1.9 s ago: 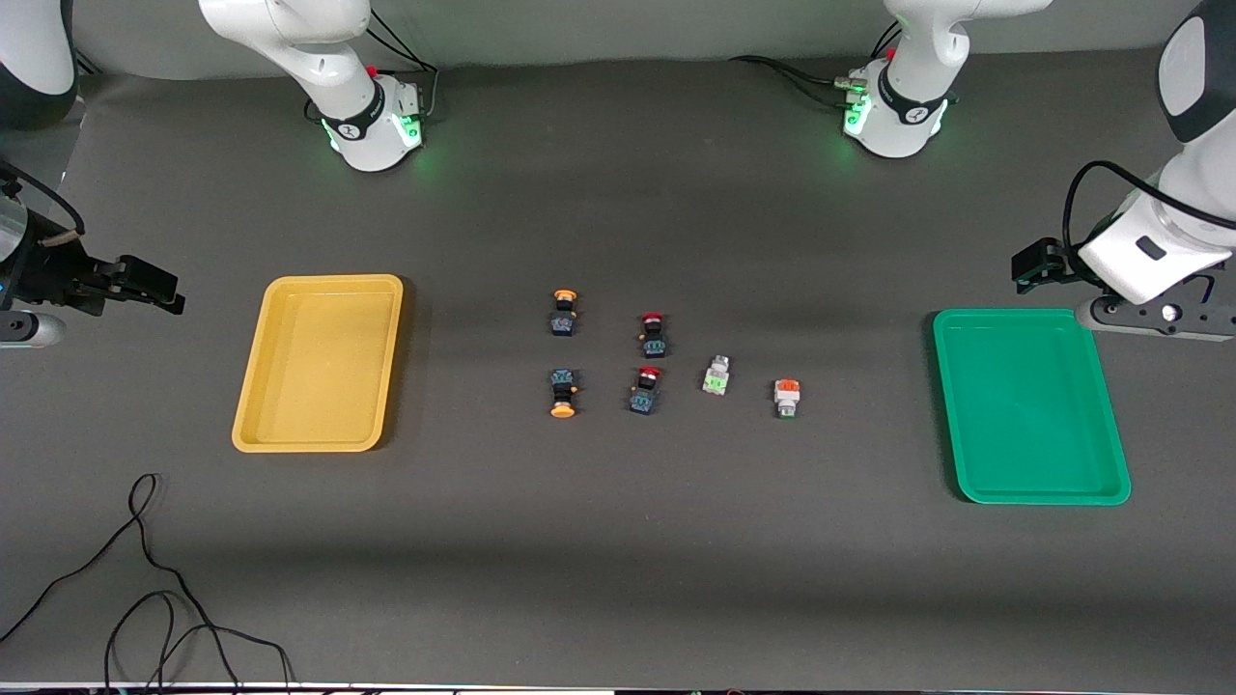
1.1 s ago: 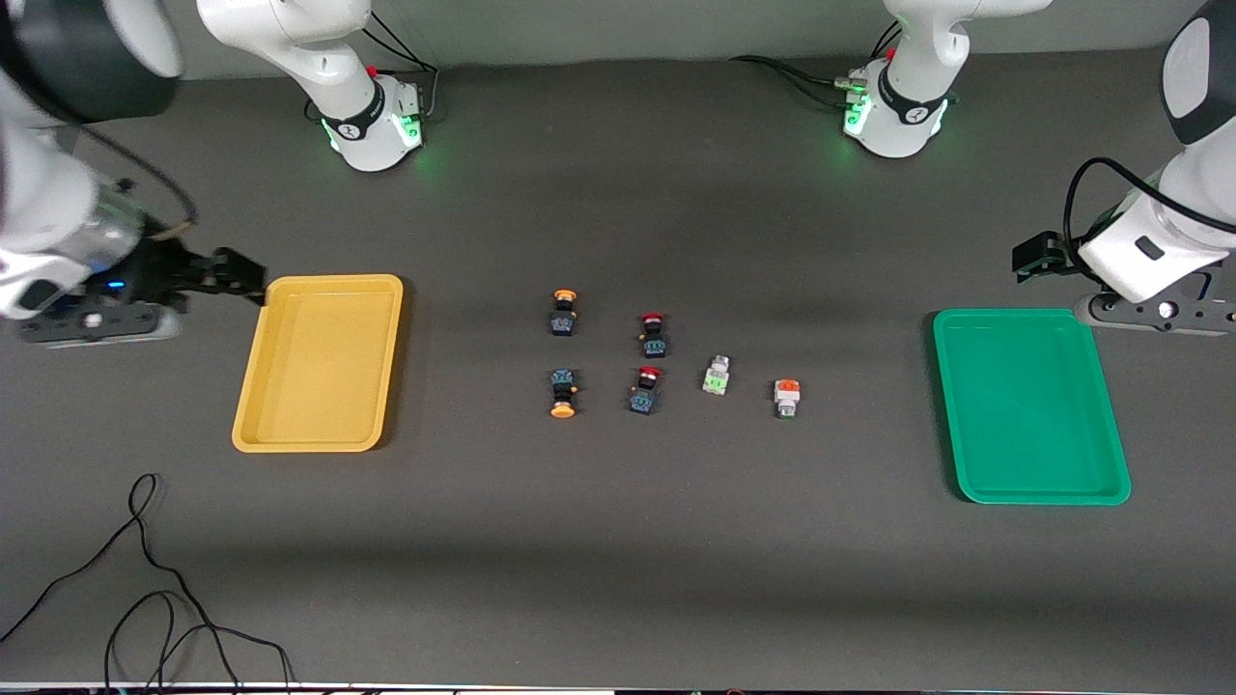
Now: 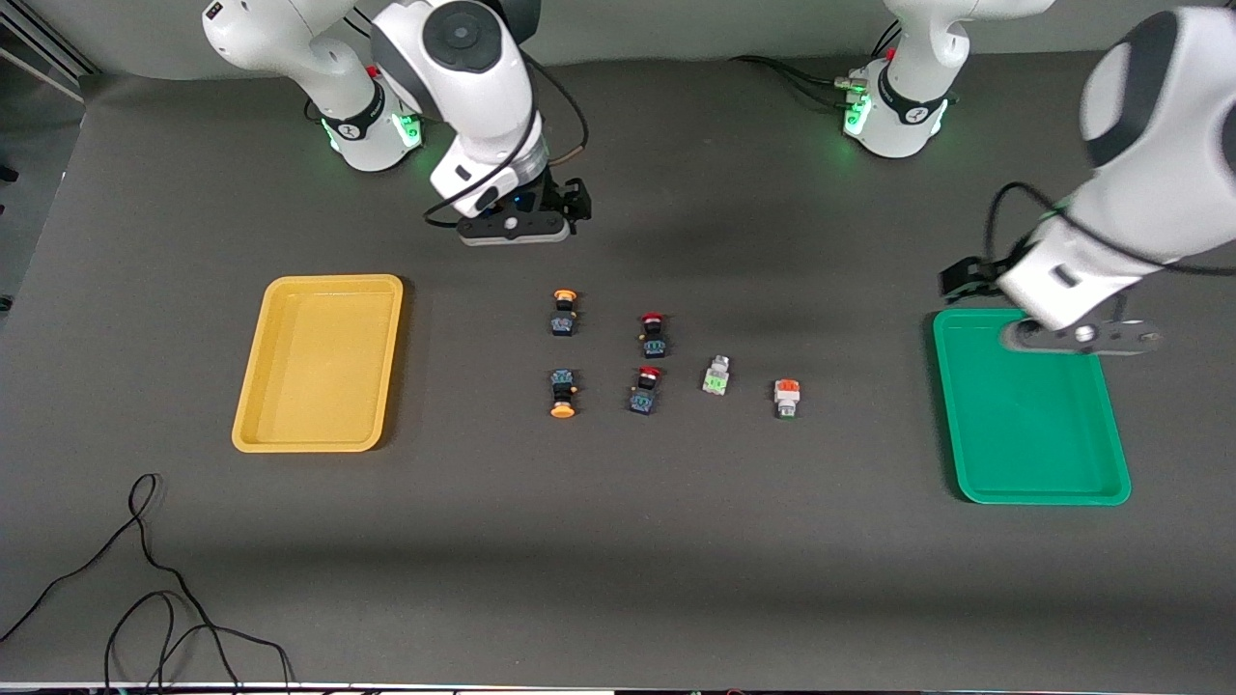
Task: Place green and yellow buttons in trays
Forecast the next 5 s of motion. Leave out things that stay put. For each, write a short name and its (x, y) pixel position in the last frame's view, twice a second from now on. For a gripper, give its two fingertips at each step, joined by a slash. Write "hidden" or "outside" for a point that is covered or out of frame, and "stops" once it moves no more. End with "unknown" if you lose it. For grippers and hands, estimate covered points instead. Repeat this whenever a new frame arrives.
yellow-capped black button: (564, 311) (564, 311) (566, 311) (569, 311) (570, 311) hidden (319, 327) (209, 347) (256, 366) hidden hidden
white and orange button: (786, 398) (786, 398) (786, 398) (786, 398) (786, 398) hidden (884, 361) (1025, 361) (1075, 381) (1082, 394) (1062, 400)
robot's left gripper: (951, 299)/(1025, 300) (851, 351)/(917, 349) (806, 399)/(862, 399) (775, 402)/(825, 404) (771, 398)/(813, 400) (776, 400)/(798, 401) (851, 372)/(878, 370) (1010, 366)/(1040, 361) (1088, 387)/(1115, 385) (1050, 403)/(1073, 400) (1038, 406)/(1078, 402)
robot's right gripper: (509, 234)/(569, 231) (517, 278)/(570, 276) (533, 323)/(580, 321) (541, 339)/(578, 337) (550, 339)/(569, 338) (512, 322)/(535, 322) (311, 372)/(338, 368) (196, 382)/(220, 378) (265, 394)/(284, 389) (240, 413)/(285, 401) (184, 417)/(244, 402)

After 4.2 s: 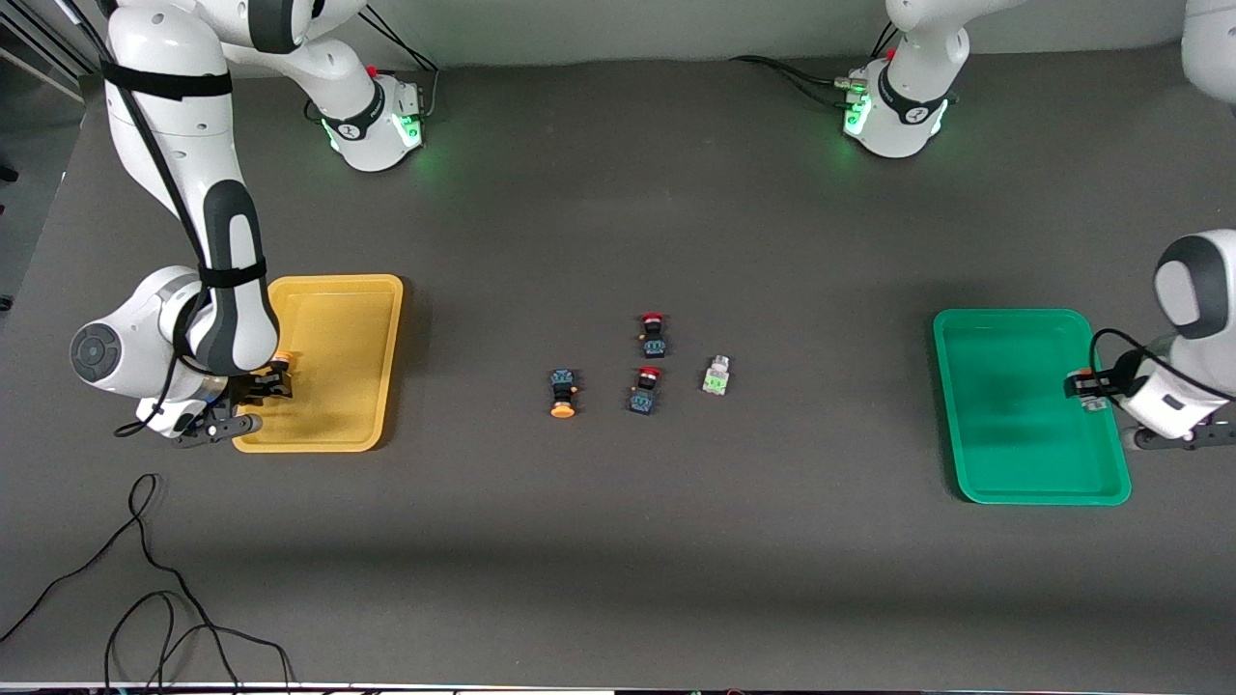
yellow-capped black button: (562, 392) (562, 392) (562, 392) (562, 392) (562, 392) (562, 392) (562, 392) (531, 383) (391, 386) (314, 373) (346, 367)
white and orange button: (1093, 390) (1073, 396) (1054, 402) stops
white and green button: (717, 375) (717, 375) (717, 375) (717, 375) (717, 375) (717, 375) hidden hidden hidden hidden (933, 336)
robot's left gripper: (1071, 391)/(1097, 389) (1038, 406)/(1062, 404) (1044, 400)/(1099, 396) (1013, 368)/(1076, 363) (816, 372)/(874, 360) (717, 377)/(770, 369) (691, 384)/(740, 383) (690, 383)/(737, 389) (700, 381)/(722, 384) (742, 380)/(767, 379) (908, 353)/(939, 347)
robot's right gripper: (260, 399)/(286, 392) (212, 420)/(263, 405) (233, 409)/(297, 397) (461, 370)/(524, 363) (511, 403)/(565, 399) (531, 401)/(581, 396) (546, 406)/(563, 404) (523, 391)/(542, 390) (387, 394)/(408, 391) (291, 382)/(310, 379) (341, 374)/(357, 371)

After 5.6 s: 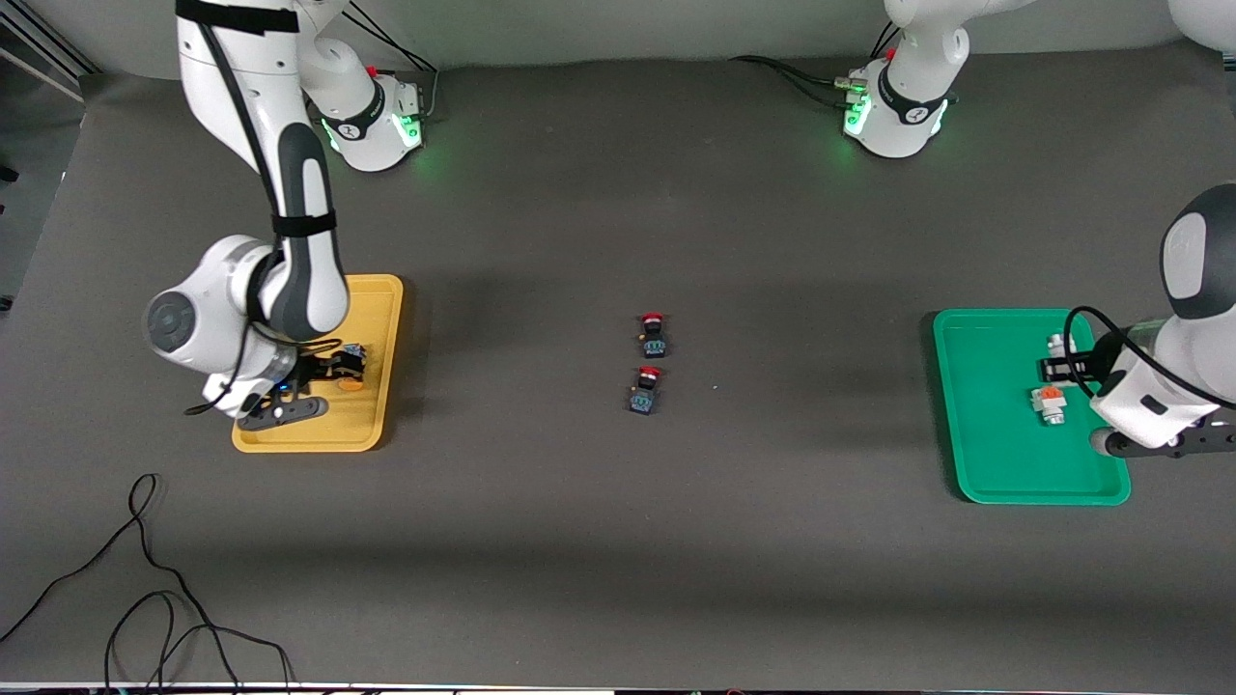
white and green button: (1058, 355) (1024, 391) (997, 402) (988, 403) stops
robot's left gripper: (1045, 370)/(1076, 367) (1008, 406)/(1034, 404) (978, 410)/(1001, 409) (969, 411)/(1004, 409) (1003, 382)/(1065, 381) (1049, 302)/(1129, 299) (1092, 264)/(1180, 262) (1059, 264)/(1144, 264) (1051, 260)/(1139, 260) (1026, 266)/(1113, 269) (1010, 270)/(1094, 274)
robot's right gripper: (309, 388)/(356, 377) (243, 386)/(301, 368) (221, 375)/(285, 355) (211, 349)/(282, 336) (148, 319)/(219, 307) (112, 304)/(184, 296) (109, 304)/(181, 299) (105, 304)/(178, 300) stops

